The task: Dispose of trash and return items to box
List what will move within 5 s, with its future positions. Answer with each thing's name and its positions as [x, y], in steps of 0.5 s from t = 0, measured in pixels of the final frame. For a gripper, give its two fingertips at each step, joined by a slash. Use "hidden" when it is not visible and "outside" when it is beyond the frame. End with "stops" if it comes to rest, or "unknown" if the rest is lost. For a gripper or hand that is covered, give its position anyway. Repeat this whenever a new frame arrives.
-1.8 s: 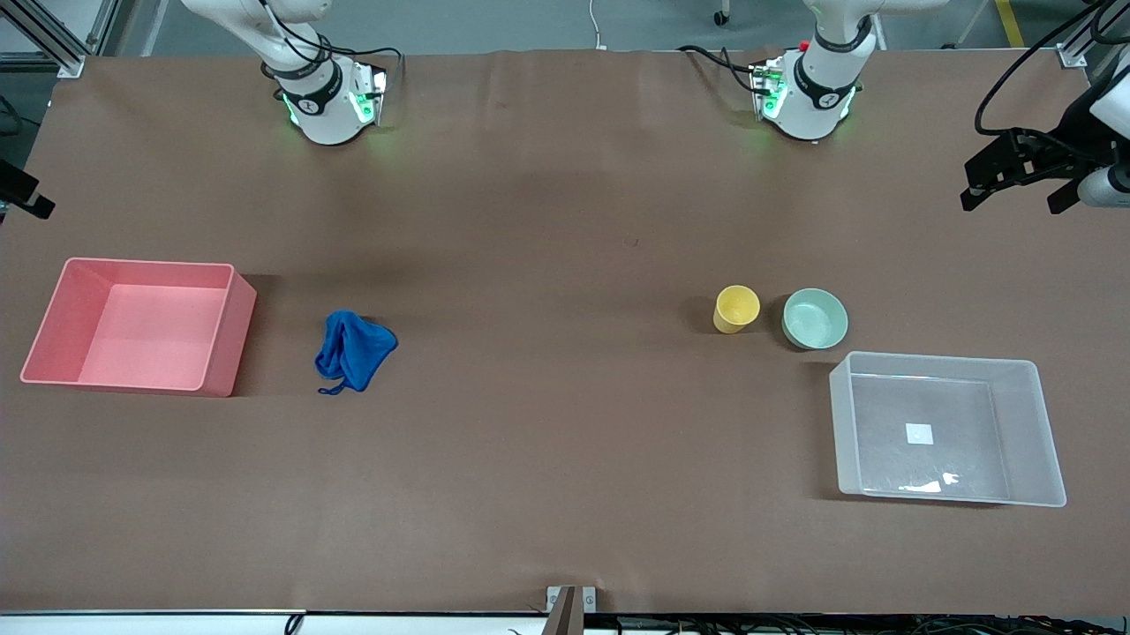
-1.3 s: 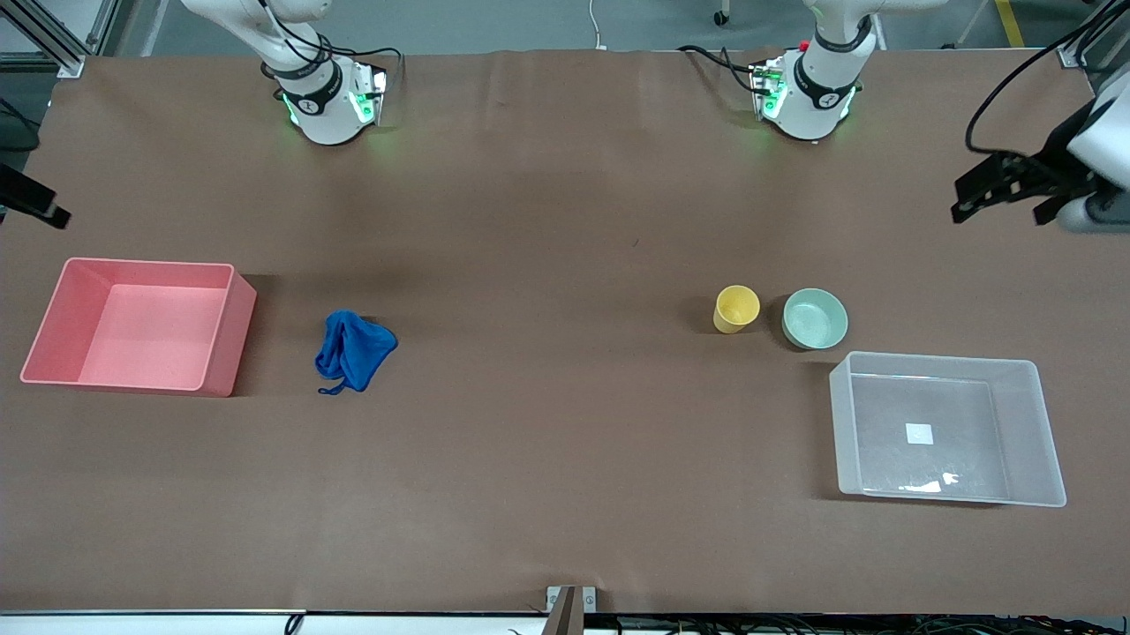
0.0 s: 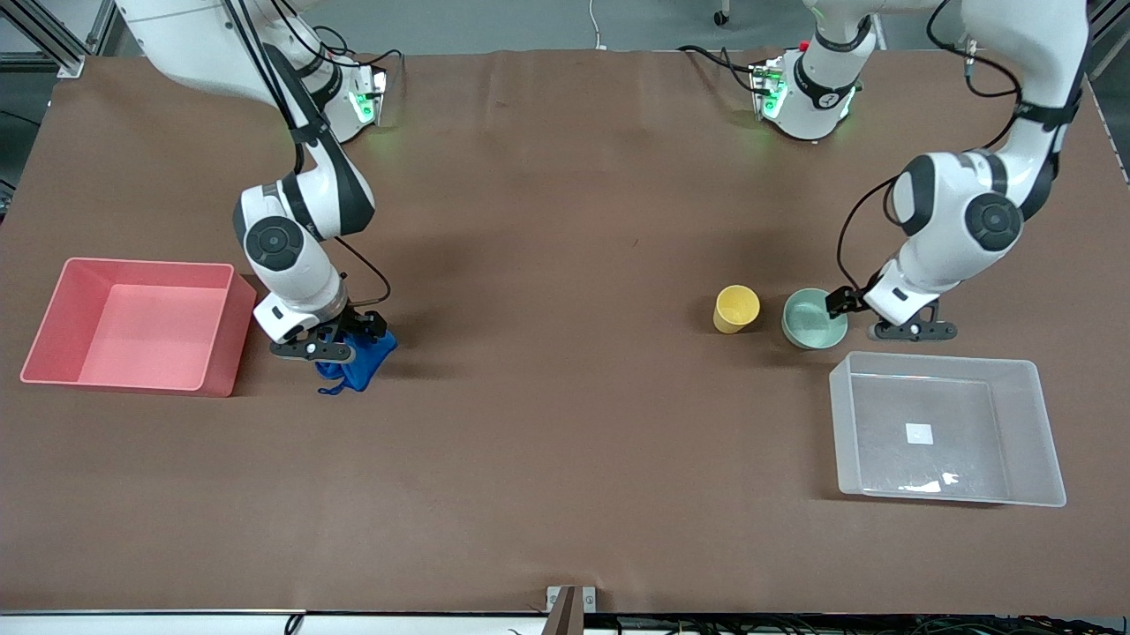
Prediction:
blue cloth: [355, 351] [314, 343] [263, 332] [212, 322] [186, 319] [168, 318] [162, 319] [167, 321] stops
green bowl: [814, 319] [824, 311] [836, 301] [848, 290] [885, 329] [930, 384] [946, 416] [936, 427] [929, 434] stops
robot's left gripper: [833, 315]/[880, 315] [819, 322]/[859, 322] [833, 324]/[842, 324] [866, 302]/[868, 302] [939, 331]/[941, 331] [971, 410]/[973, 410] [963, 413]/[964, 413] [957, 430]/[960, 430] [978, 444]/[1019, 440] [972, 364]/[1032, 367] [815, 283]/[869, 290]
robot's right gripper: [329, 335]/[376, 337] [341, 337]/[375, 338] [347, 335]/[351, 336] [235, 309]/[240, 309] [95, 306]/[99, 306] [130, 307]/[133, 306] [149, 313]/[154, 313] [145, 321]/[166, 318] [70, 313]/[129, 307] [100, 290]/[164, 296] [20, 216]/[91, 232]

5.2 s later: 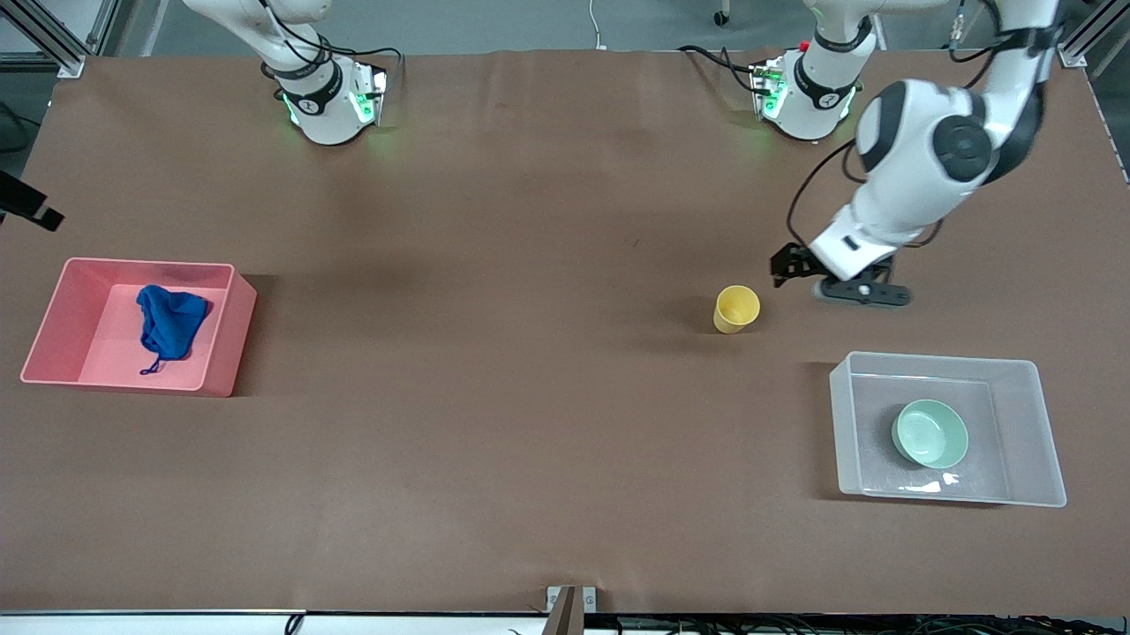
yellow cup: [736, 309] [736, 309] [736, 309] [749, 307] [834, 327] [910, 362] [933, 392] [948, 414] stops
robot's left gripper: [779, 283]/[830, 289] [747, 298]/[789, 305] [745, 307]/[769, 310] [755, 308]/[756, 309] [855, 320]/[856, 320] [961, 385]/[962, 385] [980, 411]/[981, 411] [969, 415]/[971, 414] [961, 425]/[986, 423] [1006, 412]/[1070, 412] [979, 258]/[1049, 260]
robot's right gripper: outside/[56, 223] outside/[69, 227] [22, 221]/[91, 229] [19, 217]/[88, 227] [17, 214]/[87, 223] [13, 212]/[82, 223] [18, 213]/[87, 222] [4, 208]/[75, 217] stops

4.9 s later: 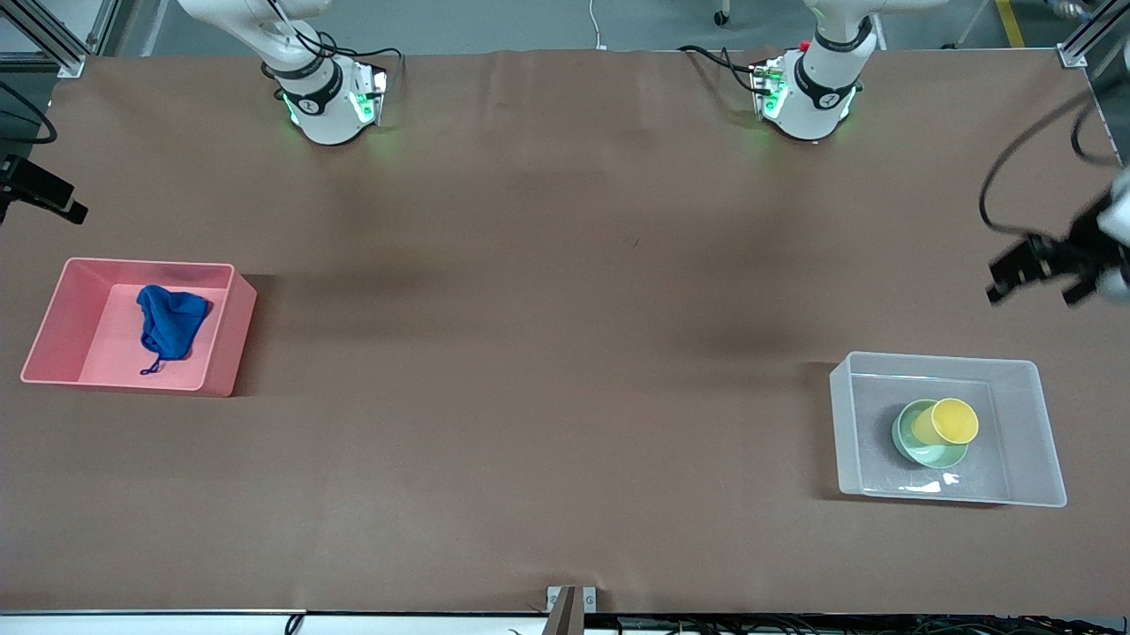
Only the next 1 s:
robot's left gripper: [993, 299]/[1063, 300] [991, 193]/[1069, 198] [1012, 197]/[1096, 203]

